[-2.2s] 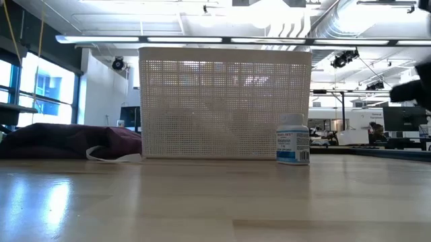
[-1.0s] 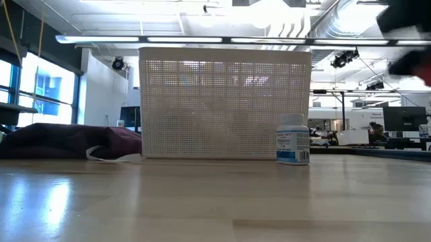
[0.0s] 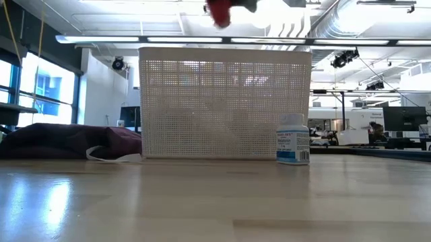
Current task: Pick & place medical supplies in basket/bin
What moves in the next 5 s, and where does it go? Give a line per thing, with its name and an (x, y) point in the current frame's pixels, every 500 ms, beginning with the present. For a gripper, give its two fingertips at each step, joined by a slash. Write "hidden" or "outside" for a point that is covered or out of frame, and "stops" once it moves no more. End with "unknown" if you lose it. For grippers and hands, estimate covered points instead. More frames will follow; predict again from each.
small red item: (220, 11) (202, 33) (188, 51) hidden hidden hidden hidden hidden hidden hidden hidden
robot's right gripper: outside/(212, 5) (182, 48)/(186, 52) (184, 59)/(189, 65) (178, 52)/(183, 59) (202, 72)/(207, 78) (237, 16)/(241, 32) (278, 3)/(287, 21) (332, 37)/(342, 53) (362, 76)/(373, 85) (347, 78)/(358, 86) (341, 84)/(348, 89)

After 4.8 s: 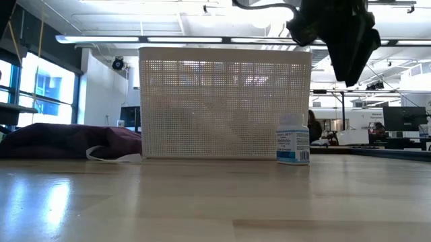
robot's right gripper: (343, 82)/(352, 88) (341, 86)/(349, 90) (348, 86)/(354, 90) (374, 73)/(380, 80) (373, 45)/(382, 57) (334, 40)/(348, 54) (284, 76)/(303, 89) (289, 110)/(305, 116) (289, 115)/(310, 121) (288, 127)/(314, 128) (283, 145)/(308, 142)

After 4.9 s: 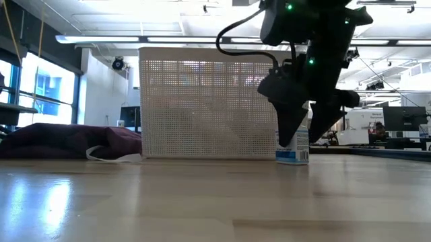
white and blue melatonin bottle: (292, 139) (292, 107) (292, 74) (266, 17) (255, 47) hidden hidden hidden hidden hidden hidden
robot's right gripper: (284, 146)/(310, 143) (288, 145)/(305, 143) (293, 85)/(302, 91) (264, 2)/(269, 13) (244, 61)/(250, 64) (239, 99)/(246, 100) (252, 106)/(260, 106) (247, 105)/(256, 105) (240, 104)/(254, 106) (242, 91)/(258, 94) (233, 80)/(242, 83)

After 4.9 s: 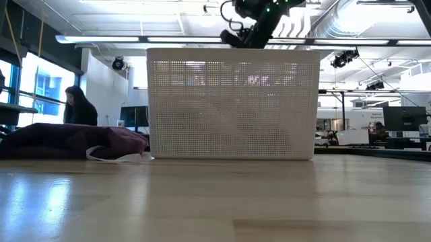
robot's left gripper: outside outside outside outside outside outside outside outside (125, 48)/(125, 46) (112, 76)/(112, 72) (111, 97)/(108, 84)
robot's right gripper: (232, 74)/(242, 78) (239, 98)/(240, 98) (250, 98)/(251, 98) (249, 88)/(249, 88) (248, 64)/(248, 64) outside outside (325, 14)/(325, 14) (325, 57)/(325, 57) (324, 64)/(324, 64) (336, 75)/(336, 75)

